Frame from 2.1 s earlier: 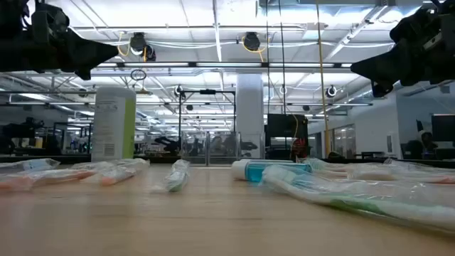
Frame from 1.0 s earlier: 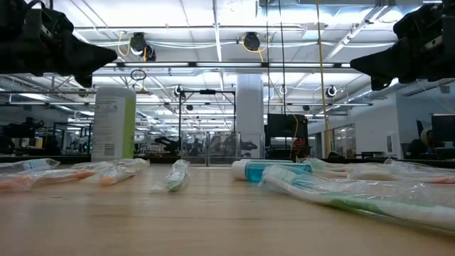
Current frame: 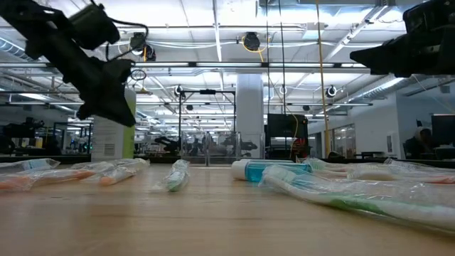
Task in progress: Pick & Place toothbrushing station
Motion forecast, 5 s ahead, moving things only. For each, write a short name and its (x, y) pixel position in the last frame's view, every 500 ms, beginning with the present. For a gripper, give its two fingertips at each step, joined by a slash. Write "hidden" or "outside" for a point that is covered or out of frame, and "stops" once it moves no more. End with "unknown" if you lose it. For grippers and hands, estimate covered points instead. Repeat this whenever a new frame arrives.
wrapped gray toothbrush: (112, 166) (112, 166) (119, 166) (122, 166) (122, 166) (122, 166) (121, 166) (131, 145) (161, 106) (203, 87) (201, 114)
robot's left gripper: (133, 125)/(135, 123) (131, 153)/(134, 152) (138, 159)/(140, 158) (149, 152)/(151, 150) (156, 145)/(158, 144) (141, 146)/(147, 142) (136, 170)/(144, 170) (146, 157)/(147, 157) (186, 59)/(187, 58) (212, 69)/(213, 68) (212, 100)/(213, 100)
robot's right gripper: (351, 59)/(351, 59) (351, 60)/(351, 60) (351, 54)/(351, 54) (351, 58)/(351, 58) (351, 59)/(351, 59) (351, 59)/(351, 59) (350, 58)/(350, 58) (338, 62)/(338, 62) (323, 87)/(323, 87) (321, 91)/(321, 91) (320, 85)/(320, 85)

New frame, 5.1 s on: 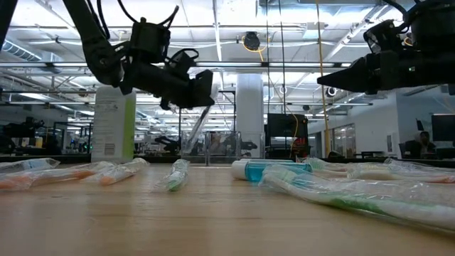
wrapped gray toothbrush: (201, 119) (202, 123) (202, 127) (203, 131) stops
small blue mouthwash bottle: (267, 166) (267, 166) (267, 166) (267, 166) (267, 166) (267, 166) (266, 166) (264, 165) (244, 129) (222, 99) (217, 111)
robot's left gripper: (212, 103)/(213, 102) (201, 99)/(208, 97) (203, 79)/(207, 76) (217, 80)/(215, 75) (250, 116)/(248, 116) (249, 157)/(246, 162) (241, 165)/(237, 170) (245, 165)/(242, 169) (221, 116)/(217, 122) (209, 85)/(203, 89) (220, 94)/(213, 97)
robot's right gripper: (320, 84)/(320, 84) (321, 89)/(321, 89) (319, 78)/(319, 78) (319, 72)/(319, 72) (318, 71)/(318, 71) (319, 97)/(319, 99) (319, 103)/(320, 106) (319, 103)/(320, 107) (319, 104)/(320, 107) (320, 108)/(321, 111) (321, 109)/(321, 112)

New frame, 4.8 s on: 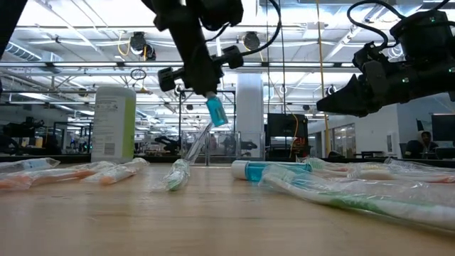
small blue mouthwash bottle: (216, 109) (219, 114) (209, 129) (215, 142) (212, 145) stops
wrapped gray toothbrush: (425, 168) (425, 168) (425, 168) (425, 168) (425, 168) (425, 168) (425, 168) (425, 168) (425, 168) (428, 169) (317, 88)
robot's left gripper: (213, 93)/(207, 95) (218, 99)/(212, 100) (210, 112)/(204, 114) (216, 115)/(204, 118) (226, 109)/(215, 116) (221, 46)/(218, 55) (169, 36)/(170, 33) (168, 77)/(171, 74) (170, 82)/(173, 78) (172, 78)/(175, 74) (174, 76)/(177, 72)
robot's right gripper: (320, 108)/(321, 111) (321, 109)/(321, 112) (320, 109)/(321, 111) (320, 109)/(321, 111) (321, 109)/(321, 112) (319, 105)/(320, 108) (291, 108)/(293, 108) (360, 134)/(363, 135) (417, 167)/(420, 165) (411, 173)/(412, 173) (289, 54)/(289, 54)

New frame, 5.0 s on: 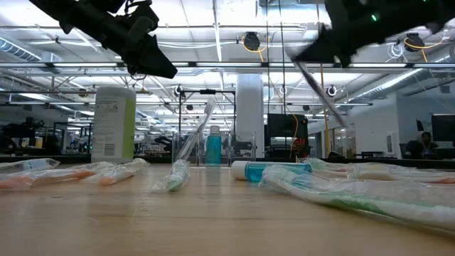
wrapped gray toothbrush: (317, 88) (258, 77) (237, 107) (241, 125) (239, 130) (237, 130) stops
robot's left gripper: (174, 76)/(177, 72) (174, 76)/(176, 72) (174, 76)/(176, 72) (174, 76)/(176, 72) (174, 76)/(176, 72) (174, 76)/(176, 71) (175, 73)/(177, 66) (169, 79)/(166, 70) (165, 103)/(165, 94) (173, 99)/(171, 92) (157, 115)/(157, 109)
robot's right gripper: (289, 54)/(289, 54) (248, 37)/(248, 37) (235, 80)/(236, 80) (239, 96)/(242, 99) (238, 96)/(247, 100) (251, 90)/(260, 88) (286, 84)/(291, 85) (288, 86)/(290, 90) stops

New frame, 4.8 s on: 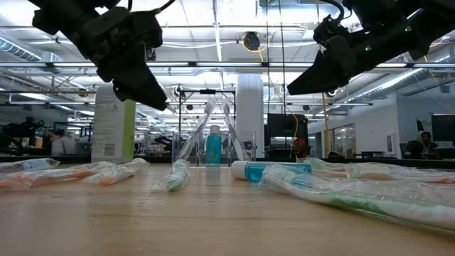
wrapped orange toothbrush: (55, 176) (55, 176) (55, 176) (55, 176) (89, 166) (144, 110) (189, 76) (194, 121) (194, 128) stops
wrapped orange toothbrush: (122, 172) (122, 172) (122, 172) (122, 172) (131, 171) stops
robot's left gripper: (165, 108)/(165, 100) (127, 138)/(128, 134) (97, 147)/(108, 141) (88, 180)/(101, 177) (129, 156)/(130, 155) (182, 63)/(183, 62) (193, 59)/(193, 59) (198, 97)/(198, 97) (196, 105)/(201, 104) (192, 71)/(197, 70) (193, 75)/(199, 72)
robot's right gripper: (289, 87)/(290, 90) (291, 91)/(293, 96) (291, 91)/(293, 96) (291, 92)/(294, 97) (291, 91)/(294, 96) (290, 90)/(293, 95) (290, 89)/(292, 94) (290, 90)/(293, 96) (320, 129)/(324, 132) (338, 165)/(344, 165) (339, 170)/(339, 170)

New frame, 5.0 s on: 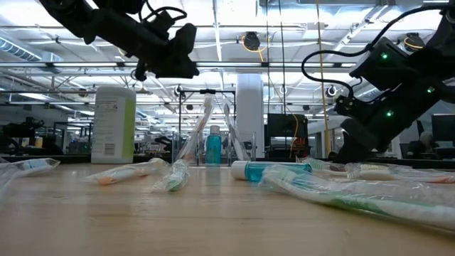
wrapped orange toothbrush: (348, 168) (305, 98) (298, 68) (277, 60) (234, 85) (236, 103) (239, 120) (239, 130) stops
robot's left gripper: (193, 75)/(199, 72) (201, 77)/(206, 73) (201, 77)/(205, 73) (201, 76)/(206, 72) (202, 75)/(207, 71) (201, 77)/(205, 74) (200, 77)/(204, 73) (200, 77)/(204, 73) (201, 78)/(205, 73) (199, 81)/(202, 75) (152, 130)/(160, 120)
robot's right gripper: (339, 170)/(339, 170) (289, 87)/(289, 87) (284, 53)/(284, 54) (261, 33)/(261, 35) (230, 80)/(231, 81) (230, 108)/(231, 108) (229, 118)/(231, 118) (235, 118)/(240, 116) (234, 113)/(245, 109) (246, 107)/(254, 106) (291, 132)/(293, 134)

